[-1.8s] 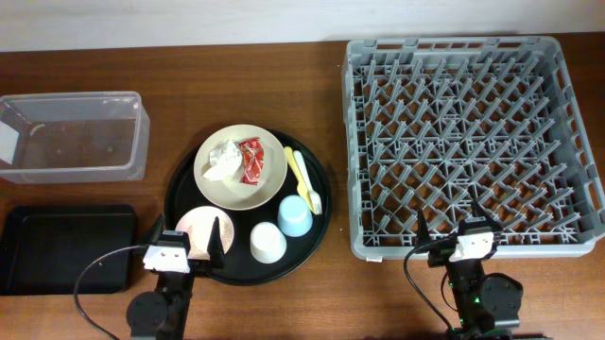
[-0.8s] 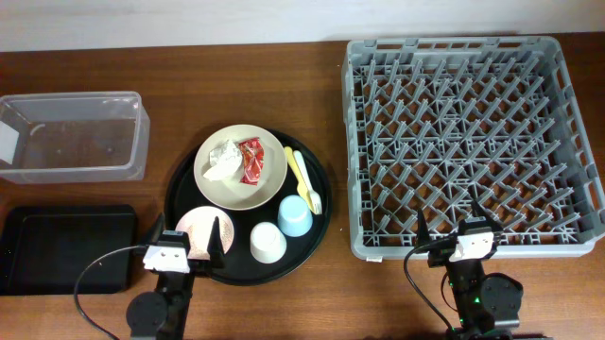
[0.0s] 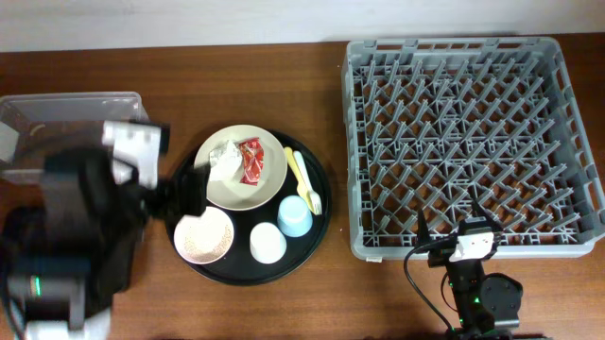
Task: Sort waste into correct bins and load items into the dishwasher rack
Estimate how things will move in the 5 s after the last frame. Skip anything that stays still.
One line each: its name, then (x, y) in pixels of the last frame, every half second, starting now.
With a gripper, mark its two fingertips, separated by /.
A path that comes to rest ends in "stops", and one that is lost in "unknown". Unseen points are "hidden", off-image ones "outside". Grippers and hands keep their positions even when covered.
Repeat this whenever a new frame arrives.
crumpled white napkin: (223, 161) (223, 161) (223, 161) (223, 161) hidden hidden hidden hidden hidden (64, 146) (68, 152)
robot's left gripper: (152, 162)/(210, 172) (197, 145)/(241, 148) (206, 160)/(236, 164) (210, 153)/(251, 165) (219, 154)/(241, 161) (219, 161)/(237, 167) (225, 168)/(231, 170) (193, 112)/(193, 112) (45, 133)/(45, 133) (63, 135)/(67, 133) (22, 82)/(49, 70)

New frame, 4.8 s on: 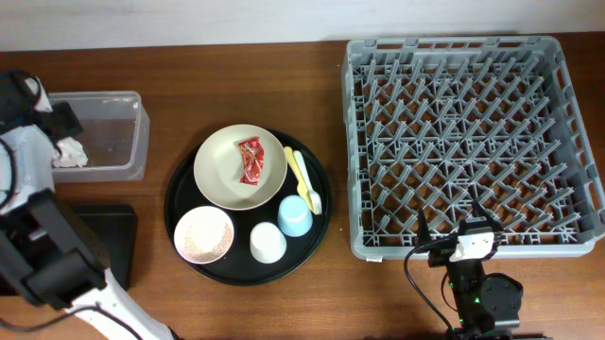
red wrapper: (251, 161) (251, 161) hidden hidden hidden hidden (120, 138) hidden hidden hidden (119, 138)
robot's left gripper: (42, 128)/(69, 117) (167, 114)/(195, 107) (237, 157)/(264, 157) (249, 170)/(252, 170) (150, 118)/(150, 118) (98, 140)/(99, 139) (83, 136)/(106, 120) (170, 192)/(208, 184) (207, 230)/(251, 227) (214, 221)/(238, 219) (218, 231)/(235, 229)

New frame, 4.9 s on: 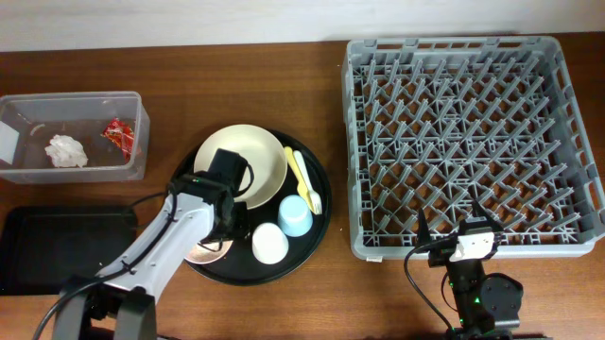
pink bowl: (204, 234) (204, 234) (204, 234) (204, 234) (200, 233) (199, 233) (195, 223) (116, 209) (59, 227) (67, 227) (70, 228)
rice grains: (204, 237) (204, 237) (204, 237) (204, 237) (200, 236) (199, 236) (195, 226) (116, 212) (60, 236) (70, 239) (79, 250)
robot's left gripper: (218, 231)/(236, 228) (222, 229)/(238, 227) (224, 228)/(238, 226) (228, 228)/(234, 227) (230, 227)/(230, 227) (230, 228)/(230, 228) (224, 217)/(224, 217) (151, 189)/(151, 189) (67, 205)/(67, 205) (72, 206)/(72, 206) (72, 218)/(72, 218)

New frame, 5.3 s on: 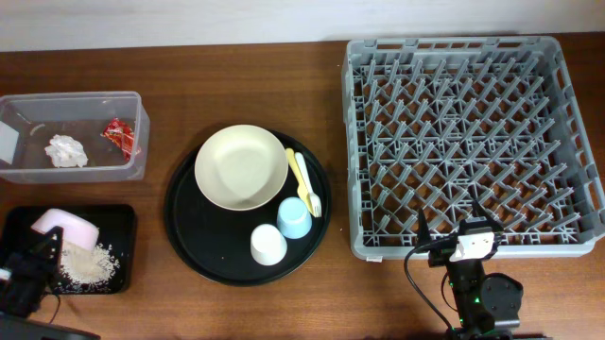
pink bowl: (66, 230) (65, 221) (63, 212) (70, 220) (91, 214) (173, 165) (246, 157) stops
robot's left gripper: (60, 229)/(60, 229) (54, 231)/(54, 231) (62, 216)/(62, 216) (61, 216)/(61, 216) (64, 211)/(64, 211) (201, 150)/(201, 150) (252, 162)/(269, 162) (117, 155)/(172, 139) (64, 177)/(120, 148) stops
robot's right gripper: (422, 209)/(472, 202) (422, 209)/(472, 202) (422, 209)/(472, 202) (422, 209)/(472, 202) (422, 209)/(472, 202) (422, 209)/(473, 202) (422, 209)/(473, 202) (422, 209)/(473, 202) (422, 209)/(472, 202) (409, 219)/(455, 206) (400, 134)/(444, 120)

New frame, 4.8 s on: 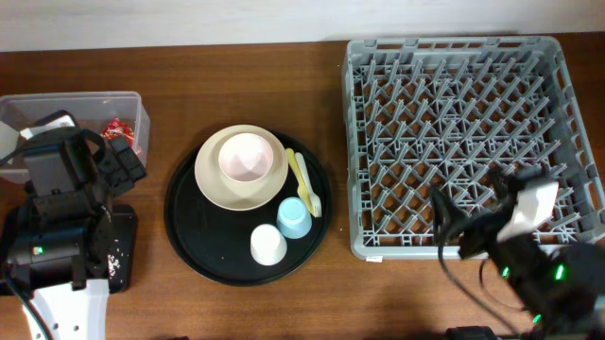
pink bowl: (246, 157) (246, 157) (246, 157) (245, 157) (241, 158) (231, 138) (402, 76) hidden (574, 84) (544, 77) (528, 77)
robot's right gripper: (430, 182)/(485, 165) (288, 155)/(323, 138) (253, 155)/(271, 145) (256, 156)/(275, 147) (265, 156)/(268, 155) (256, 125)/(257, 125) (443, 70)/(444, 70) outside (565, 77)/(566, 77) (555, 64)/(555, 63) (532, 70)/(532, 69)

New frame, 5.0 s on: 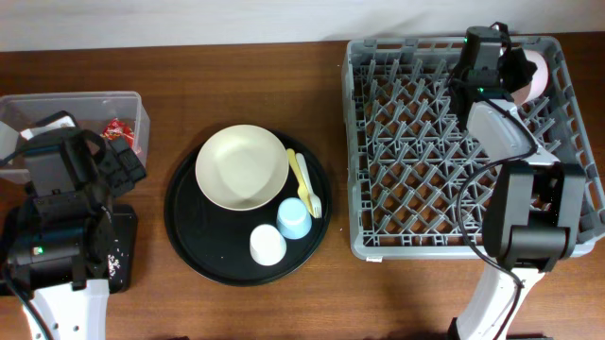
pink bowl: (528, 77) (492, 84) hidden (479, 85) (479, 85) (479, 85) (479, 85) (479, 85) hidden hidden (479, 85)
cream plate: (242, 167) (242, 167) (242, 167) (242, 167) (242, 167) (247, 151) (292, 129) (493, 84) (510, 77) (499, 76) (478, 87)
robot's right gripper: (532, 70)/(532, 69) (480, 107)/(506, 91) (448, 85)/(499, 75) (297, 135)/(323, 127) (275, 159)/(294, 151) (279, 144)/(280, 144) (342, 78)/(343, 78) outside (524, 70)/(525, 70) (512, 61)/(512, 61) (486, 69)/(487, 69)

